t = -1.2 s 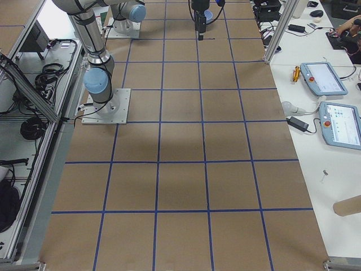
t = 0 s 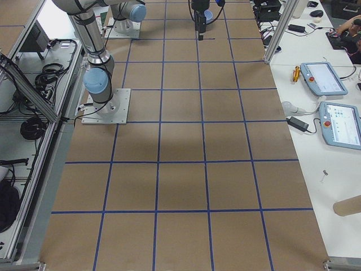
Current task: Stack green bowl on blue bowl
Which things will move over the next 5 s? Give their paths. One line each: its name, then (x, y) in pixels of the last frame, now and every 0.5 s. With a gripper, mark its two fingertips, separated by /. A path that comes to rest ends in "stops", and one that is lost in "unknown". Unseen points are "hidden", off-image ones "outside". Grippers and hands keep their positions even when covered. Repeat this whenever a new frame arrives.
robot's left gripper: outside outside outside outside outside outside outside outside outside (196, 1)/(196, 1) (192, 6)/(191, 6)

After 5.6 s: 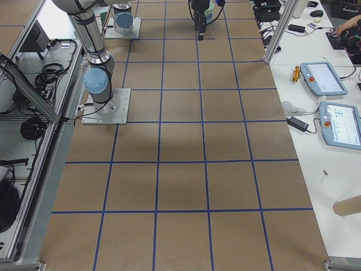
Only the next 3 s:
robot's left gripper: (191, 8)/(191, 8) (195, 6)/(187, 6) (198, 0)/(186, 2) outside outside outside outside

